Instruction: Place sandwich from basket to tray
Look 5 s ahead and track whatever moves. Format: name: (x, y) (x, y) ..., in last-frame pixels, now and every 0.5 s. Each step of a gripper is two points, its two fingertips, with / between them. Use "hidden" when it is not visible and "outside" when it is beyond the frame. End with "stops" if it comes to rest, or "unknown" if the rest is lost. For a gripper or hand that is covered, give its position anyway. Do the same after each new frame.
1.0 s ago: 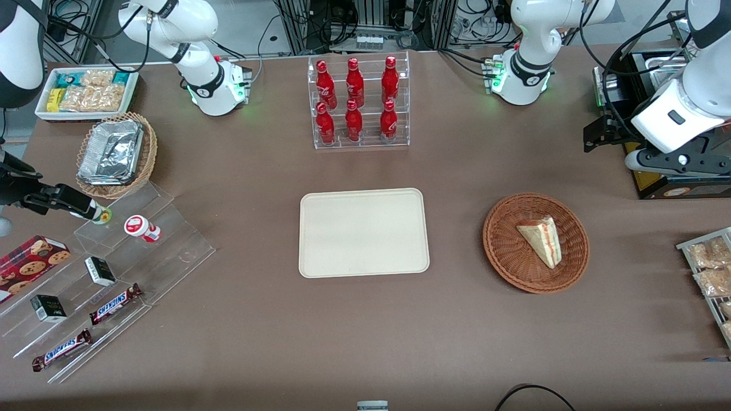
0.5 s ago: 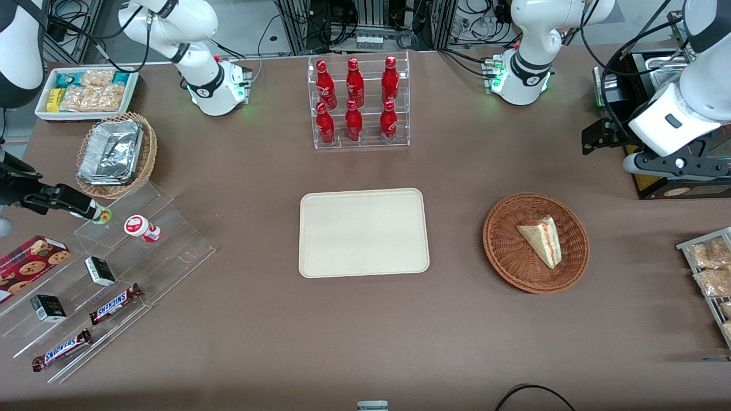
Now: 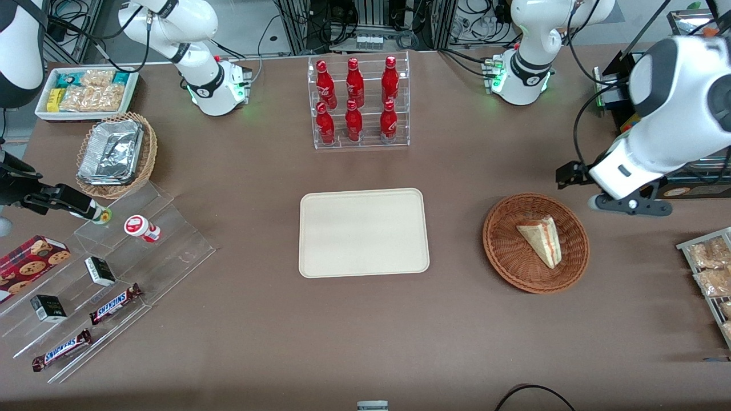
triangular sandwich: (543, 240) (543, 240) (543, 240) (543, 240) (543, 240) (543, 240) (541, 239) (539, 237) (519, 235) (459, 234) (403, 233)
gripper: (560, 187)/(601, 191) (543, 205)/(580, 209) (544, 212)/(579, 214) (545, 224)/(575, 212) (541, 231)/(566, 215) (535, 238)/(560, 222) (535, 236)/(550, 226) (540, 227)/(547, 223) (524, 225)/(530, 223) (456, 220)/(461, 220) (400, 214)/(405, 214)

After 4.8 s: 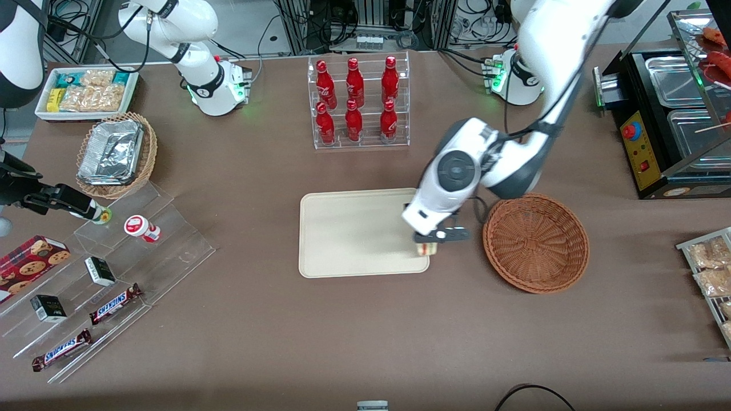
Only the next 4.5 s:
triangular sandwich: (425, 234) (381, 232) (370, 233) stops
gripper: (425, 216)/(430, 216) (375, 214)/(380, 214) (362, 218)/(367, 217) (362, 222)/(368, 221) (350, 226)/(374, 222) (346, 222)/(379, 216) (391, 220)/(427, 213) (458, 222)/(498, 221) (503, 206)/(545, 208) (561, 176)/(605, 181)

